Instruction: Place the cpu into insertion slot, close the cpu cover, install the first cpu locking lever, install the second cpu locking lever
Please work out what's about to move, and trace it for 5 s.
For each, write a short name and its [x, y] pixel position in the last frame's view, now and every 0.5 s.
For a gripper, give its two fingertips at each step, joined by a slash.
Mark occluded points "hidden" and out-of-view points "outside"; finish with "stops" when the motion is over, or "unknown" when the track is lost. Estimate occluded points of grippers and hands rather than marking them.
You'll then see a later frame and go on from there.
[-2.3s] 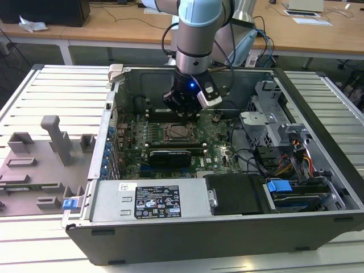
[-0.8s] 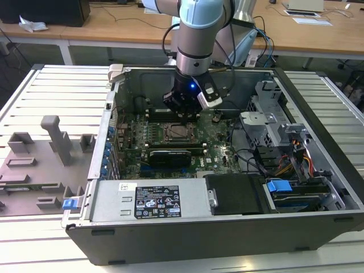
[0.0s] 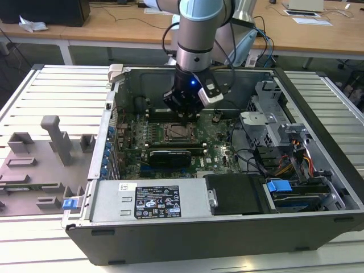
gripper: [184, 123]/[184, 123] [184, 129]/[184, 129] [184, 129]/[184, 129] [185, 124]/[185, 124] [186, 118]/[186, 118] [186, 116]/[186, 116] [186, 116]/[186, 116] [186, 116]/[186, 116] [186, 117]/[186, 117] [186, 120]/[185, 120] [184, 125]/[184, 125]

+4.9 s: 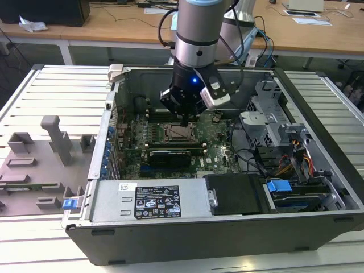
metal cpu locking lever: [178, 134] [178, 134] [178, 134] [178, 135] [177, 137] [177, 139] stops
gripper: [184, 125]/[184, 125] [183, 128]/[183, 128] [179, 132]/[179, 132] [176, 134]/[176, 134] [173, 137]/[172, 137] [168, 140]/[168, 140] [164, 142]/[164, 142] [163, 143]/[163, 143] stops

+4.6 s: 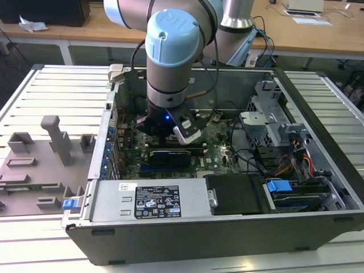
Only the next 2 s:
gripper: [162, 141]/[162, 141] [163, 138]/[162, 138] [169, 136]/[169, 136] [174, 135]/[173, 135] [176, 134]/[176, 134]

